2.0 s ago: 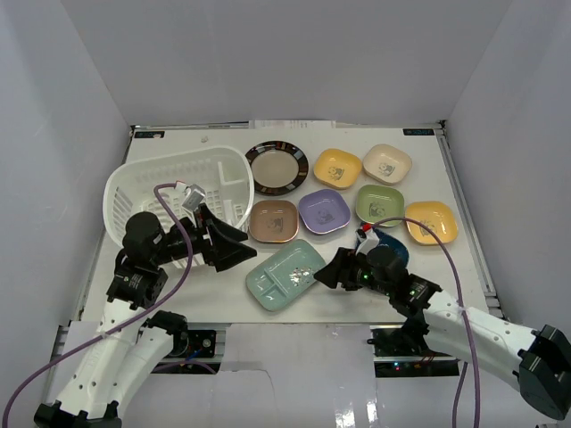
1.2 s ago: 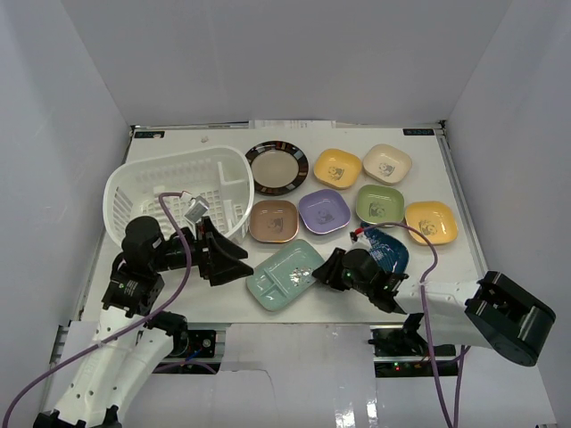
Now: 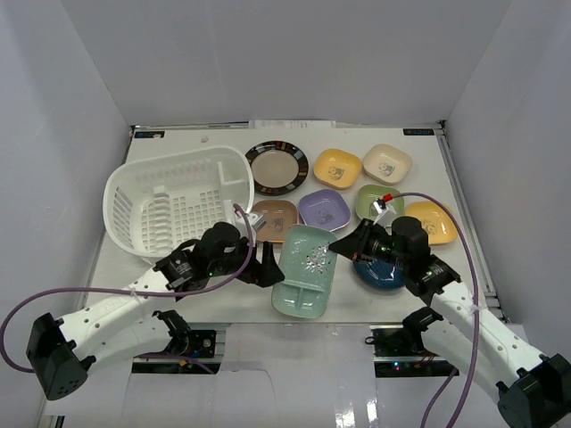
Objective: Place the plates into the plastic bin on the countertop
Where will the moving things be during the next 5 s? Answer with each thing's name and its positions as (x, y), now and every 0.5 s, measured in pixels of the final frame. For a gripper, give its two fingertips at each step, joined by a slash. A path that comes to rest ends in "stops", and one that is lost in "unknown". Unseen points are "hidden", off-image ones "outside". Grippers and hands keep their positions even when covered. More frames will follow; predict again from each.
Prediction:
pale green rectangular divided plate: (305, 271) (301, 268) (294, 222) (200, 174) (190, 188) (197, 211) stops
dark blue shell-shaped plate: (380, 258) (380, 258) (380, 258) (380, 258) (380, 258) (380, 258) (380, 258) (380, 258) (380, 258) (373, 257) (359, 262)
robot's left gripper: (265, 269)/(284, 276) (282, 271)/(282, 271) (270, 227)/(270, 227) (185, 187)/(185, 187) (177, 202)/(177, 202) (177, 220)/(187, 213) (174, 200)/(193, 188) (267, 226)/(282, 232) (311, 271)/(329, 277) (316, 265)/(334, 272) (289, 226)/(311, 238)
robot's right gripper: (330, 245)/(330, 245) (326, 243)/(327, 243) (321, 236)/(330, 236) (325, 244)/(337, 242) (325, 247)/(340, 244) (320, 236)/(337, 236) (343, 228)/(354, 229) (370, 240)/(393, 246) (400, 240)/(424, 253) (391, 256)/(394, 258) (384, 263)/(384, 263)

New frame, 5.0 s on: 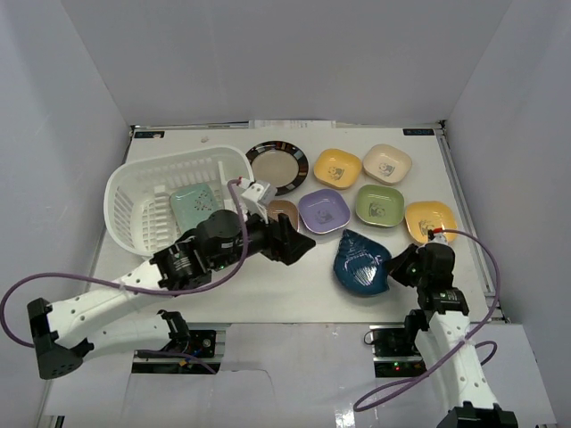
dark blue shell-shaped plate: (361, 264) (302, 213) (204, 181) (193, 208) (199, 215) stops
robot's left gripper: (293, 230)/(314, 241) (233, 192)/(260, 204) (216, 179)/(245, 190) (205, 178)/(236, 187) (208, 179)/(240, 186) (198, 185)/(231, 189) (218, 208)/(250, 216) (232, 218)/(262, 228) (227, 216)/(258, 226) stops
robot's right gripper: (384, 263)/(385, 263) (336, 200)/(337, 200) (221, 162)/(222, 162) (209, 196)/(210, 196) (204, 202)/(215, 201) (193, 198)/(222, 191) (310, 181)/(319, 180) (306, 228)/(319, 225) (295, 178)/(309, 181) (295, 175)/(307, 182) (290, 171)/(301, 178)

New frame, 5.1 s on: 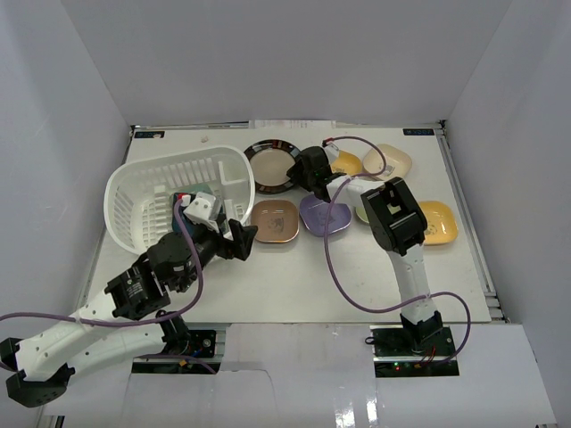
round plate with dark striped rim: (272, 166) (267, 162) (267, 159) (256, 149) (196, 199) (187, 213) stops
yellow square plate: (431, 223) (431, 223) (431, 223) (431, 223) (431, 223) (431, 223) (431, 223) (431, 223) (431, 223) (438, 234) (438, 216)
robot's left gripper: (227, 215)/(256, 226) (225, 214)/(255, 225) (214, 209)/(245, 217) (200, 193)/(231, 200) (189, 189)/(222, 194) (194, 193)/(227, 197) (196, 192)/(229, 195) (276, 213)/(301, 222) (279, 237)/(303, 245) (279, 234)/(302, 243) (294, 237)/(295, 237)
robot's right gripper: (289, 172)/(298, 179) (290, 170)/(290, 170) (305, 154)/(305, 154) (286, 151)/(286, 151) (218, 192)/(218, 192) (203, 199)/(214, 199) (197, 186)/(219, 180) (356, 179)/(366, 181) (406, 223)/(421, 230) (410, 233)/(411, 233) (416, 221)/(416, 221)

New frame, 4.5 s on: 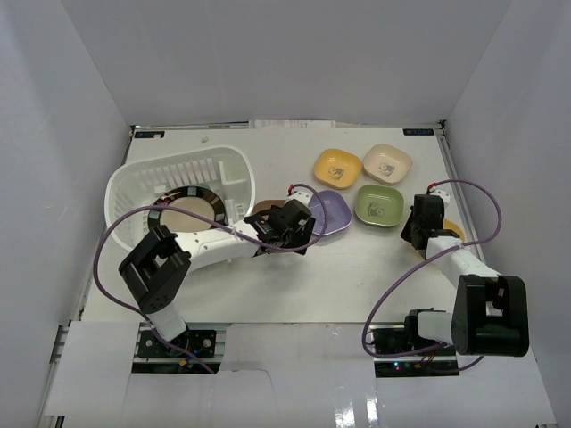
brown square plate: (274, 221) (273, 219) (265, 202) (221, 173) (189, 215) (185, 211) (185, 210) (185, 210) hidden hidden (181, 214)
yellow square plate: (439, 235) (438, 214) (434, 194) (374, 186) (290, 183) (245, 169) (185, 156) (179, 191) hidden (181, 207) (182, 207)
robot's left gripper: (279, 235)/(302, 243) (296, 236)/(296, 236) (291, 202)/(291, 202) (228, 170)/(228, 170) (198, 206)/(208, 206) (177, 171)/(210, 164) (138, 164)/(169, 170) (169, 168)/(197, 175) (197, 158)/(222, 164) (303, 209)/(327, 216) (318, 221)/(339, 235)
robot's right gripper: (411, 233)/(411, 233) (416, 220)/(416, 220) (417, 199)/(417, 199) (353, 198)/(353, 198) (282, 201)/(282, 201) (251, 186)/(251, 186) (180, 179)/(180, 179) (164, 219)/(166, 212) (209, 200)/(213, 194) (359, 198)/(368, 197) (355, 206)/(363, 206)

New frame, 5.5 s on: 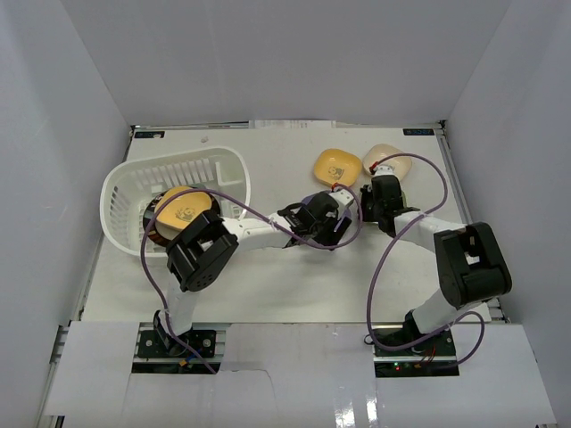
purple square plate: (325, 214) (312, 204) (299, 154) (179, 197) (181, 196) hidden (183, 207) hidden hidden hidden hidden
green square plate: (384, 205) (390, 212) (381, 209) (329, 210) (308, 220) (297, 213) (244, 191) hidden hidden (184, 204) (184, 204)
robot's left gripper: (319, 225)/(337, 239) (327, 225)/(327, 225) (309, 171)/(309, 171) (201, 201)/(201, 201) (205, 199)/(205, 199) (190, 197)/(217, 199) (165, 151)/(198, 149) (159, 167)/(187, 171) (168, 170)/(196, 175) (222, 201)/(246, 208) (224, 207)/(247, 217)
robot's right gripper: (360, 210)/(361, 210) (378, 215)/(378, 215) (370, 215)/(370, 215) (320, 219)/(320, 219) (299, 232)/(299, 232) (292, 227)/(292, 227) (237, 211)/(237, 211) (171, 204)/(171, 204) (191, 211)/(197, 200) (349, 149)/(360, 148) (369, 164)/(379, 164)

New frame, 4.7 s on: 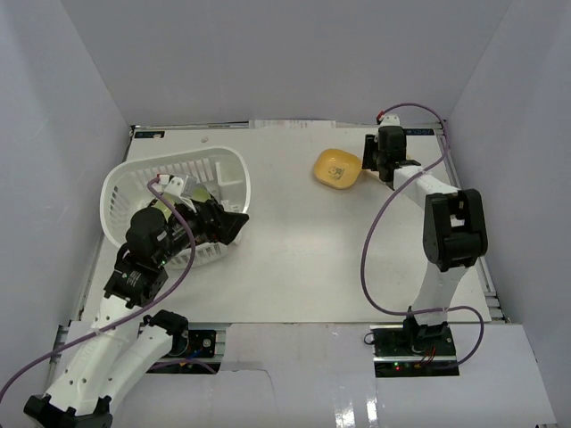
cream square plate: (387, 164) (385, 166) (381, 176) (378, 185) (324, 179) (204, 174) (181, 198) (181, 204) stops
yellow square plate: (337, 169) (336, 169) (333, 169) (332, 169) (332, 169) (332, 169) (332, 169) (332, 169) (332, 169) (330, 163) (308, 148)
robot's left gripper: (224, 206)/(247, 215) (223, 207)/(247, 217) (222, 207)/(246, 216) (221, 206)/(246, 216) (213, 196)/(237, 207) (153, 187)/(181, 207) (141, 189)/(170, 206) (169, 192)/(198, 202) (199, 209)/(226, 216) (199, 207)/(226, 215) (181, 181)/(208, 196)
robot's right gripper: (366, 159)/(378, 159) (368, 173)/(379, 173) (366, 185)/(380, 186) (361, 192)/(362, 191) (315, 184)/(315, 184) (184, 187)/(184, 187) (177, 222)/(179, 209) (235, 186)/(246, 174) (345, 163)/(364, 168) (351, 176)/(351, 176) (281, 151)/(281, 151)

